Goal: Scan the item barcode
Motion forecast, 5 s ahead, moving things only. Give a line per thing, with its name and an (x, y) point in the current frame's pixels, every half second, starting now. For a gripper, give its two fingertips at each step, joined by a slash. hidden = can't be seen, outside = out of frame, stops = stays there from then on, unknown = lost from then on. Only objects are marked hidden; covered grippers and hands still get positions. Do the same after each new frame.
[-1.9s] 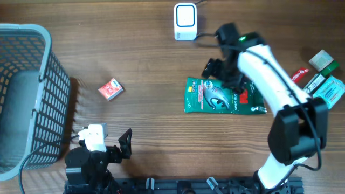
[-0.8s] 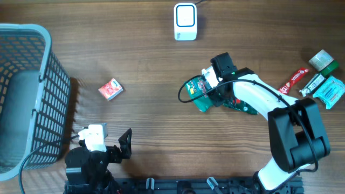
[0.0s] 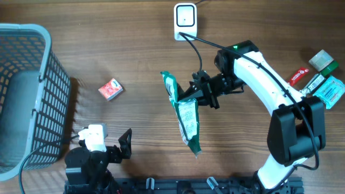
green 3M gloves packet: (183, 110) (183, 108) (212, 95) (222, 101) (222, 90) (225, 79) (231, 94) (233, 112) (236, 127) (232, 74) (218, 34)
robot's right gripper: (178, 102)/(179, 103) (178, 101)/(179, 102) (201, 93)/(201, 94) (226, 99)/(225, 99) (227, 93)/(227, 93) (225, 86)/(225, 85) (235, 77)/(234, 78) (237, 95)/(236, 97) (238, 113)/(238, 114) (256, 70)/(256, 71) (210, 32)/(211, 32)

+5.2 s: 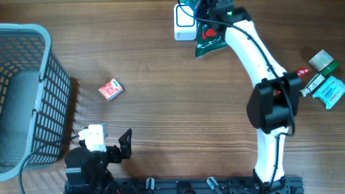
green 3M gloves packet: (208, 24) (246, 44) (298, 66) (286, 74) stops
small red and white pack: (111, 89) (111, 89) (111, 89) (111, 89) (111, 89) (111, 89) (111, 89) (164, 72) (191, 64) (216, 60) (212, 115)
robot's right gripper: (203, 12)/(204, 12) (213, 37)/(214, 37) (297, 54)/(300, 56) (225, 23)/(246, 39) (126, 82)/(141, 71) (113, 93)/(123, 77) (123, 91)/(123, 90) (190, 80)/(191, 81) (174, 55)/(175, 56) (216, 55)/(216, 56) (211, 108)/(211, 108)

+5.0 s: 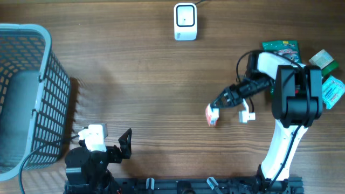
small red and white pack: (212, 115) (210, 119) (200, 66) (190, 13) hidden hidden hidden (320, 115) stops
robot's right gripper: (211, 108)/(211, 108) (210, 111)/(210, 111) (206, 71)/(206, 72) (192, 7)/(192, 8) (183, 25)/(183, 26) (231, 57)/(232, 58) (332, 105)/(332, 107) (330, 75)/(339, 103) (329, 64)/outside (288, 44)/(327, 40) (268, 99)/(310, 89)

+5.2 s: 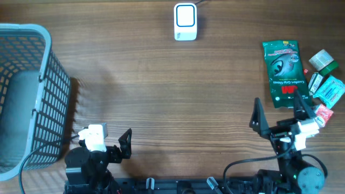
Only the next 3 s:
robot's left gripper: (101, 129)/(129, 130) (101, 129)/(129, 130) (101, 129)/(129, 130) (96, 102)/(125, 105) stops
robot's right gripper: (257, 98)/(293, 90) (247, 100)/(276, 98) stops

